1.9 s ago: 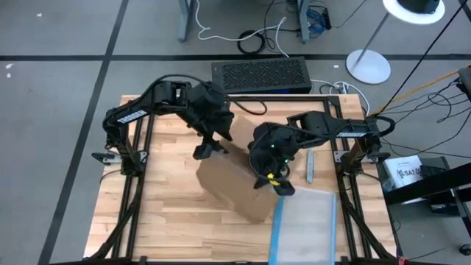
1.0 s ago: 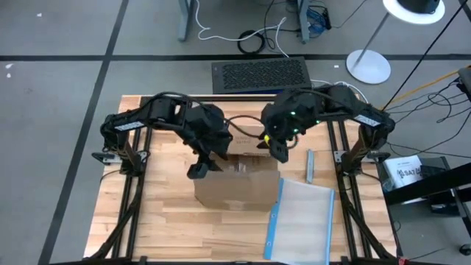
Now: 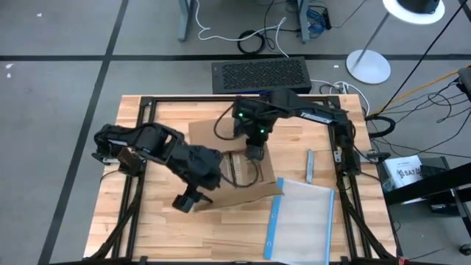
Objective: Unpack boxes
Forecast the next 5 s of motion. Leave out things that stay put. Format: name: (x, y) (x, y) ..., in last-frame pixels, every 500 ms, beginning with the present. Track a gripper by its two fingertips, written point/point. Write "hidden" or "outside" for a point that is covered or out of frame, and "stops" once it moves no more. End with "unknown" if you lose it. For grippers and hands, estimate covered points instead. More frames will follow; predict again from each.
brown cardboard box: (233, 163) (233, 150) (233, 141) (232, 135) (233, 135) (233, 135) (231, 133) (229, 132) (231, 133) (231, 134) (231, 138)
robot's left gripper: (218, 189)/(210, 203) (218, 194)/(213, 204) (219, 172)/(218, 179) (224, 173)/(224, 179) (221, 149)/(222, 156) (217, 143)/(219, 149) (215, 143)/(219, 157) (211, 150)/(211, 151) (212, 157)/(212, 158) (211, 158)/(211, 159) (211, 163)/(211, 164)
robot's right gripper: (248, 150)/(248, 149) (244, 131)/(244, 131) (245, 131)/(245, 131) (244, 131)/(244, 131) (243, 130)/(243, 130) (243, 129)/(243, 129) (242, 129)/(242, 128) (242, 123)/(242, 123) (243, 108)/(243, 107) (242, 122)/(241, 117) (245, 116)/(245, 107)

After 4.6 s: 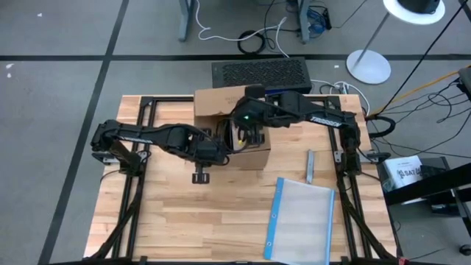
brown cardboard box: (231, 134) (231, 139) (232, 145) (232, 150) (232, 154) (232, 159) (230, 160) (227, 165) (228, 165) (229, 164) (224, 166)
robot's left gripper: (211, 159)/(211, 160) (211, 164)/(211, 165) (208, 170)/(208, 171) (205, 179)/(205, 180) (195, 186)/(194, 187) (191, 186)/(191, 187) (190, 189)/(190, 190) (188, 193)/(188, 194) stops
robot's right gripper: (244, 118)/(244, 112) (245, 116)/(245, 106) (250, 127)/(251, 117) (250, 122)/(250, 113) (251, 121)/(251, 120) (249, 120)/(249, 120) (248, 118)/(248, 118) (248, 132)/(249, 132) (248, 124)/(249, 124) (251, 117)/(254, 117) (253, 123)/(256, 121)

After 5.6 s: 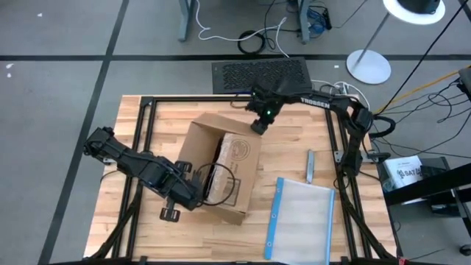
brown cardboard box: (223, 167) (229, 168) (222, 149) (228, 152) (233, 157) (229, 164) stops
robot's left gripper: (189, 192)/(189, 192) (191, 188)/(191, 189) (194, 186)/(194, 187) (195, 188)/(195, 189) (200, 192)/(200, 194) (206, 183)/(205, 191) (222, 171)/(222, 178) (236, 167)/(235, 175) (260, 166)/(259, 174) (277, 160)/(276, 168) (276, 163)/(275, 170)
robot's right gripper: (253, 135)/(255, 133) (275, 138)/(277, 134) (284, 120)/(287, 118) (249, 136)/(248, 132) (253, 143)/(253, 140) (272, 157)/(273, 154) (284, 165)/(286, 161) (280, 189)/(283, 186) (262, 193)/(265, 191) (261, 193)/(264, 190) (276, 200)/(278, 198)

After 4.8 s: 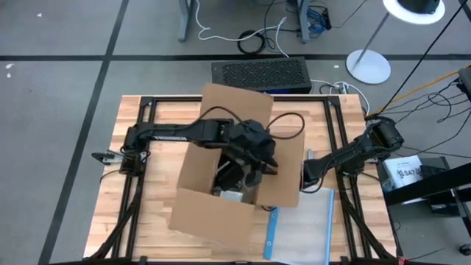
brown cardboard box: (227, 163) (230, 163) (231, 163) (233, 162) (234, 161) (233, 161) (232, 157) (229, 157) (229, 151) (245, 132) (244, 129)
robot's left gripper: (276, 164)/(276, 172) (272, 160)/(272, 167) (270, 159)/(270, 166) (268, 159)/(267, 166) (268, 159)/(268, 166) (266, 156)/(266, 164) (267, 156)/(267, 163) (261, 149)/(262, 156) (262, 159)/(263, 166) (258, 150)/(258, 157) (245, 148)/(246, 155)
robot's right gripper: (265, 198)/(268, 195) (297, 202)/(300, 199) (303, 185)/(304, 182) (300, 181)/(300, 178) (286, 157)/(286, 156) (286, 180)/(286, 178) (293, 172)/(297, 169) (282, 171)/(286, 168) (260, 173)/(263, 170) (264, 172)/(267, 169) (274, 169)/(277, 165)

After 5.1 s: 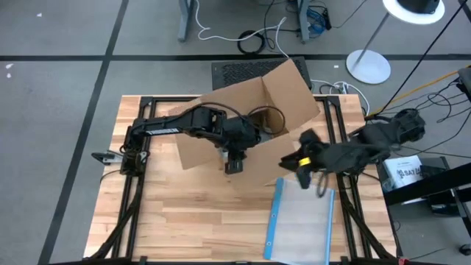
brown cardboard box: (244, 128) (244, 126) (246, 127) (250, 131) (251, 137) (249, 146) (246, 153) (245, 155) (244, 157) (244, 159) (247, 162)
robot's left gripper: (245, 149)/(245, 156) (244, 146)/(245, 153) (235, 155)/(235, 157) (234, 158)/(233, 159) (231, 165)/(231, 165) (220, 170)/(220, 170) (221, 168)/(218, 180) (223, 170)/(218, 187) (227, 136)/(227, 153) (228, 144)/(229, 154) (236, 147)/(236, 147)
robot's right gripper: (278, 164)/(280, 160) (286, 151)/(288, 147) (286, 150)/(287, 144) (287, 132)/(290, 124) (274, 140)/(276, 132) (279, 155)/(279, 148) (274, 154)/(275, 148) (273, 152)/(274, 146) (270, 162)/(271, 157) (263, 179)/(265, 175) (262, 183)/(262, 183)

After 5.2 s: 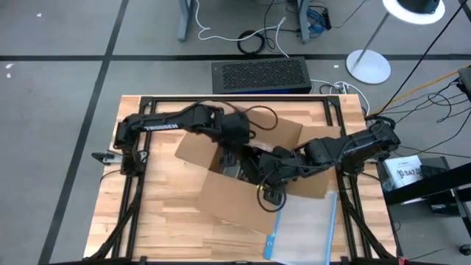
brown cardboard box: (249, 164) (249, 164) (249, 164) (251, 161) (257, 152) (269, 145) (287, 154) (297, 165) (283, 154) (280, 140) (280, 147)
robot's left gripper: (238, 147)/(238, 147) (231, 157)/(231, 157) (230, 171)/(227, 180) (233, 172)/(229, 188) (230, 175)/(230, 176) (246, 165)/(246, 165) (265, 158)/(265, 158) (273, 164)/(273, 164) (255, 146)/(255, 146) (244, 143)/(244, 142) (234, 144)/(233, 144)
robot's right gripper: (261, 180)/(261, 180) (263, 172)/(263, 172) (273, 176)/(273, 175) (282, 186)/(282, 184) (290, 191)/(290, 189) (310, 194)/(310, 192) (331, 219)/(331, 217) (330, 231)/(331, 230) (327, 228)/(327, 227) (321, 213)/(322, 213) (317, 220)/(318, 219)

